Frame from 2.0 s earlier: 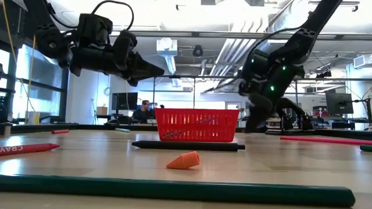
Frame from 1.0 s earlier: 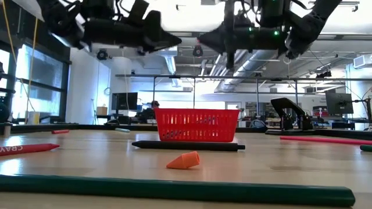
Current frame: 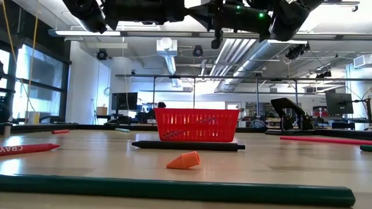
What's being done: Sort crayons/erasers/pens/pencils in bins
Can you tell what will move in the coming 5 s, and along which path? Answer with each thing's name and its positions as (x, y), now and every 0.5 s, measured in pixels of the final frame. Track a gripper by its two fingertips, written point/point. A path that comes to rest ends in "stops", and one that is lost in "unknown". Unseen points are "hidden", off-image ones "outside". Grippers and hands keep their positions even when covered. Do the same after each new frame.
orange cap eraser: hidden hidden hidden hidden hidden hidden (190, 9) (189, 31) (178, 46) (166, 52) (126, 57)
robot's left gripper: (185, 12)/(190, 11) (186, 13)/(191, 13) (189, 12)/(191, 12) (188, 11)/(192, 11) (187, 8)/(191, 8) (189, 7)/(191, 6) (190, 9)/(190, 9) (187, 36)/(187, 36) (178, 49)/(178, 49) (166, 56)/(166, 56) (128, 55)/(128, 55)
robot's right gripper: (189, 10)/(189, 11) (189, 6)/(189, 7) (188, 6)/(189, 7) (189, 6)/(189, 7) (189, 4)/(189, 5) (189, 2)/(189, 3) outside/(188, 8) (187, 15)/(191, 29) (188, 28)/(193, 38) (202, 47)/(203, 49) (214, 58)/(214, 58)

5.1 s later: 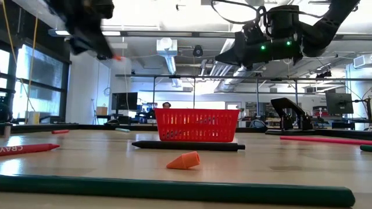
orange cap eraser: (117, 57) (29, 57) hidden hidden hidden hidden hidden hidden hidden hidden hidden
robot's left gripper: (111, 57)/(111, 57) outside outside outside outside (82, 76)/(82, 76) (111, 100)/(111, 100) (74, 113)/(78, 113) (53, 120)/(62, 121) (55, 129)/(63, 130) (54, 134)/(59, 134)
robot's right gripper: (215, 58)/(215, 59) (215, 61)/(215, 61) (215, 62)/(215, 62) (215, 62)/(215, 62) (215, 63)/(215, 63) (216, 69)/(216, 69) (217, 74)/(217, 74) stops

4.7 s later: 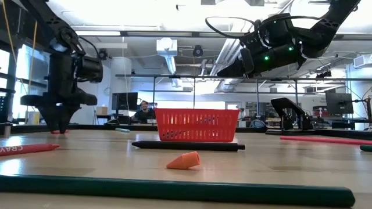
red crayon: (60, 132) (66, 132) (93, 126) (120, 116) (141, 86) (149, 64) (155, 53) (169, 42) (185, 40) (187, 38) (186, 36)
robot's left gripper: (52, 133)/(59, 133) (59, 133)/(61, 133) (71, 132)/(71, 132) (117, 122)/(117, 122) (142, 88)/(142, 88) (150, 70)/(150, 70) (153, 63)/(153, 62) (170, 50)/(170, 50) (189, 47)/(189, 47) stops
robot's right gripper: (217, 75)/(217, 75) (217, 75)/(217, 75) (217, 77)/(217, 77) (217, 77)/(217, 77) (214, 68)/(214, 68) (199, 52)/(199, 54) (183, 41)/(184, 49) (178, 29)/(178, 40) (177, 28)/(178, 38) (178, 33)/(179, 40) (179, 30)/(180, 37)

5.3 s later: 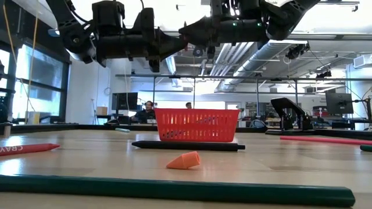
red crayon: (185, 36) (186, 36) (198, 33) hidden hidden hidden hidden hidden hidden hidden hidden
robot's left gripper: (187, 44)/(187, 44) (187, 45)/(187, 43) (182, 56)/(182, 49) (174, 65)/(175, 63) (170, 67)/(171, 66) (168, 71)/(168, 70) stops
robot's right gripper: (179, 31)/(180, 36) (179, 35)/(179, 35) (192, 30)/(192, 30) (225, 52)/(225, 53) (306, 27)/(307, 28) outside outside outside outside outside outside

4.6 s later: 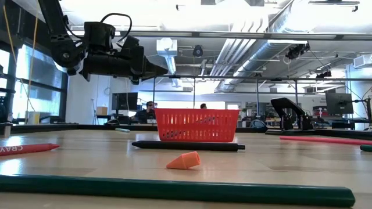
black pen: (188, 146) (188, 146) (188, 146) (188, 146) (188, 146) (187, 145) (185, 145) (185, 145) (191, 145) (198, 128) (205, 70)
robot's left gripper: (167, 72)/(167, 72) (167, 72)/(167, 72) (167, 75)/(167, 75) (167, 75)/(167, 75) (167, 75)/(167, 75) (167, 76)/(167, 75) (167, 76)/(167, 76) (167, 76)/(167, 76) (167, 77)/(167, 77) (167, 77)/(167, 77) (164, 79)/(164, 79)
robot's right gripper: outside (348, 64)/(348, 64) (259, 94)/(259, 94) (240, 110)/(240, 110) (225, 117)/(228, 119) (230, 141)/(231, 141) (223, 137)/(224, 139) (217, 135)/(218, 135) (223, 153)/(223, 151) (235, 138)/(236, 139) (239, 47)/(240, 50)

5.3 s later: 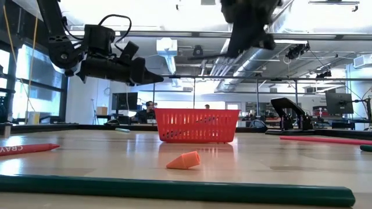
black pen: (214, 56) (216, 87) (210, 91) (209, 99) (196, 108) hidden hidden hidden hidden hidden hidden
robot's left gripper: (163, 80)/(163, 80) (161, 84)/(161, 84) (162, 86)/(162, 86) (161, 86)/(162, 86) (161, 86)/(162, 86) (161, 86)/(162, 86) (162, 86)/(162, 86) (161, 87)/(162, 87) (159, 91)/(159, 90) (161, 90)/(161, 90) (164, 88)/(164, 88)
robot's right gripper: (232, 55)/(233, 56) (231, 86)/(232, 87) (224, 90)/(225, 90) (222, 98)/(223, 98) (206, 108)/(207, 108) (203, 114)/(204, 114) (202, 114)/(204, 114) (196, 100)/(197, 99) (194, 97)/(194, 97) (253, 99)/(253, 99) (333, 126)/(335, 126)

